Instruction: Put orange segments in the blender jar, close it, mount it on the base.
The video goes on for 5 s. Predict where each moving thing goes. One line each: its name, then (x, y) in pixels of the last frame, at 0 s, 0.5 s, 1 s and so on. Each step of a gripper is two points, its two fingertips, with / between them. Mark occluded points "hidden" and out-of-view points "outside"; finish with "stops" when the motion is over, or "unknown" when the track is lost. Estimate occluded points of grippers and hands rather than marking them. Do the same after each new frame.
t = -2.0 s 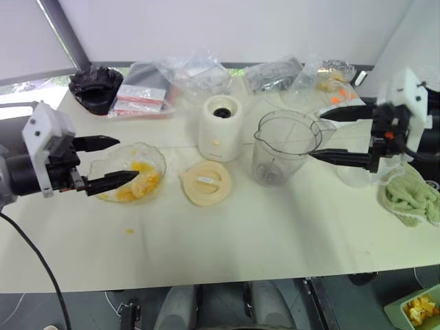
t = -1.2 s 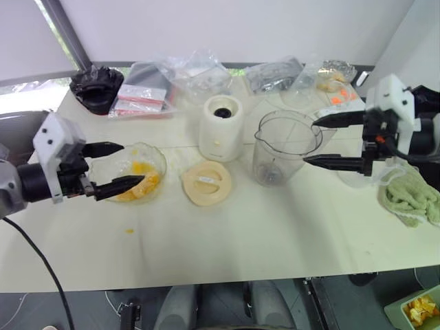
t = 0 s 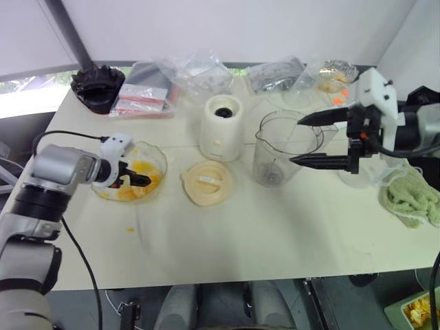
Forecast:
peeled orange segments: (143, 184) (143, 184) (143, 184) (143, 184) (145, 184) (138, 172) (132, 139) (189, 97) (272, 82) (312, 112) (283, 166)
left gripper: (146, 178)/(151, 183) (152, 179)/(158, 184) (151, 181)/(158, 186) (150, 183)/(157, 188) (147, 186)/(149, 190) (142, 170)/(143, 173) (137, 137)/(138, 141) (194, 95)/(195, 99) (276, 80)/(279, 85) (316, 112)/(319, 118) (301, 98)/(317, 125)
right gripper: (297, 123)/(289, 159) (298, 123)/(290, 159) (299, 122)/(290, 157) (300, 119)/(290, 155) (300, 118)/(289, 154) (299, 117)/(288, 152) (299, 117)/(287, 152) (310, 119)/(294, 155) (333, 127)/(308, 162) (355, 139)/(321, 172) (354, 139)/(320, 173)

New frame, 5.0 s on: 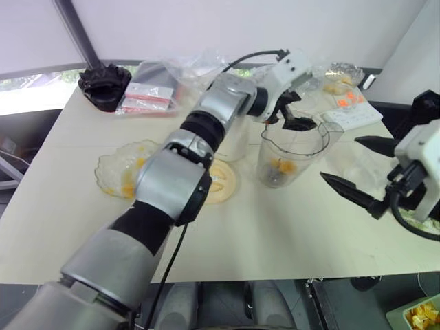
left gripper: (301, 98)/(317, 125) (234, 85)/(252, 103) (225, 124)/(241, 145) (216, 163)/(230, 188) (219, 163)/(232, 189) (220, 164)/(232, 191) (219, 163)/(232, 190) (218, 162)/(230, 189) stops
right gripper: (354, 139)/(320, 173) (364, 158)/(329, 183) (398, 162)/(369, 173) (432, 165)/(408, 164) (428, 173)/(406, 176) (418, 170)/(395, 173) (412, 167)/(389, 171) (409, 165)/(390, 168) (408, 163)/(396, 164) (408, 161)/(400, 162) (407, 161)/(402, 162)

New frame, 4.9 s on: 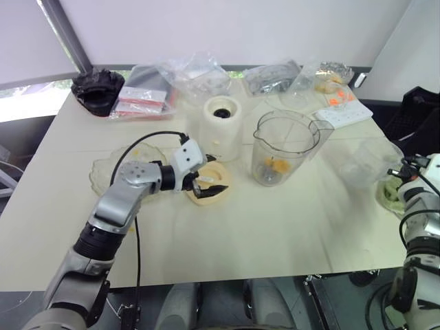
translucent measuring cup: (372, 162) (363, 172) (374, 153) (385, 133) (394, 107) (385, 86) (369, 89) (346, 97) (332, 105) (326, 112) (321, 117)
left gripper: (217, 159)/(228, 186) (219, 158)/(231, 186) (220, 158)/(233, 186) (222, 158)/(234, 186) (224, 158)/(236, 186) (227, 158)/(238, 186) (228, 156)/(239, 185) stops
right gripper: (408, 159)/(403, 160) (403, 169)/(398, 171) (415, 145)/(410, 147) (428, 122)/(423, 124) (438, 89)/(436, 91) (435, 52)/(430, 53) (417, 48)/(410, 49) (392, 51)/(385, 55) (373, 70)/(367, 74) (354, 78)/(349, 82) (337, 81)/(332, 85)

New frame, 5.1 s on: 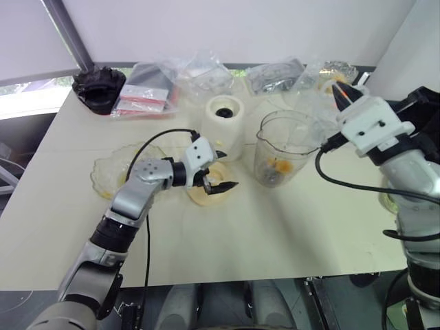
translucent measuring cup: (320, 118) (328, 118) (347, 121) (362, 124) (369, 123) (377, 124) (373, 131) (366, 145) (359, 158) (365, 168) (368, 171)
right gripper: (336, 81)/(332, 85) (346, 84)/(342, 87) (382, 92)/(378, 95) (408, 99)/(403, 102) (419, 104)/(413, 105) (425, 111)/(419, 112) (417, 124)/(412, 125) (405, 141)/(400, 142) (396, 158)/(391, 159) (398, 176)/(393, 177) (402, 183)/(388, 183)

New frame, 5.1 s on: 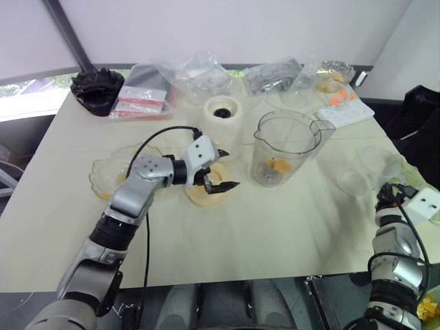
translucent measuring cup: (368, 171) (370, 172) (371, 173) (377, 177) (377, 177) (377, 177) (377, 177) (375, 175) (372, 174) stops
cream blender lid: (208, 184) (208, 184) (209, 183) (213, 183) (213, 183) (216, 181) (218, 179) (220, 163) (221, 146) (222, 130) (224, 117)
left gripper: (229, 154)/(241, 183) (227, 152)/(238, 181) (221, 149)/(229, 176) (212, 152)/(214, 179) (212, 161)/(213, 186) (217, 166)/(218, 183) (222, 171)/(223, 179) (223, 155)/(226, 164) (223, 139)/(227, 149) (223, 123)/(228, 133) (223, 108)/(229, 120)
right gripper: (403, 184)/(386, 184) (412, 194)/(387, 188) (416, 191)/(385, 188) (388, 159)/(358, 170) (373, 157)/(342, 171) (372, 160)/(341, 170) (371, 162)/(341, 170) (358, 151)/(331, 158) (344, 143)/(319, 149) (330, 135)/(307, 140) (319, 135)/(300, 139)

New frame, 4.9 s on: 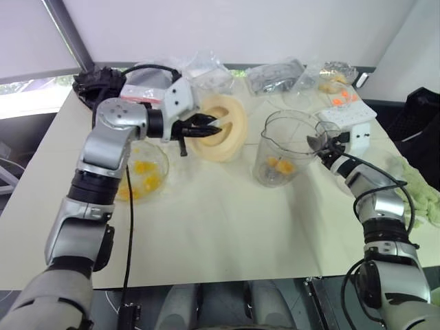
peeled orange segments: (280, 166) (252, 179) (247, 179) (250, 178) (252, 181) (252, 184) (251, 183) stops
cream blender lid: (217, 128) (250, 76) (255, 131) (247, 144) (251, 153) (253, 155) (253, 154) (252, 153) (247, 152) (245, 147) (245, 147)
clear blender jar: (290, 147) (258, 162) (249, 162) (250, 161) (252, 164) (253, 166) (252, 166) (252, 166) (247, 165) stops
left gripper: (217, 119)/(222, 130) (248, 63)/(254, 78) (258, 121)/(261, 133) (251, 133)/(252, 144) (255, 142)/(256, 153) (257, 144)/(258, 155) (257, 144)/(258, 154) (257, 143)/(258, 153) (252, 141)/(253, 152) (247, 137)/(251, 145) (247, 137)/(251, 145)
right gripper: (326, 132)/(307, 136) (293, 146)/(276, 149) (286, 149)/(272, 157) (286, 147)/(273, 155) (291, 152)/(276, 158) (297, 158)/(279, 162) (296, 156)/(279, 162) (295, 155)/(279, 162) (290, 152)/(277, 157) (293, 151)/(278, 153) (294, 150)/(278, 151)

